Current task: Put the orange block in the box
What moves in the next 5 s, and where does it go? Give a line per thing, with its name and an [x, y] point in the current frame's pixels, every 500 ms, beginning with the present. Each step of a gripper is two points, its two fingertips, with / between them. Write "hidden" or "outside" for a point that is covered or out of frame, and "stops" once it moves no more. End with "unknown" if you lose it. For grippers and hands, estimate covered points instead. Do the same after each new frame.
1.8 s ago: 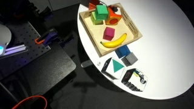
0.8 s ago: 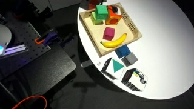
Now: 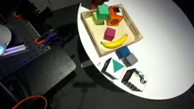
orange block: [97, 5] [97, 5] [98, 4] [100, 1] [103, 0] [104, 5] [104, 15] [104, 25] [102, 32] [100, 33] [100, 33]
robot gripper: [92, 3]/[101, 8] [93, 3]/[101, 7] [94, 2]/[102, 6] outside outside outside outside [99, 24]/[106, 32] [98, 20]/[108, 30] [92, 6]/[101, 18] outside

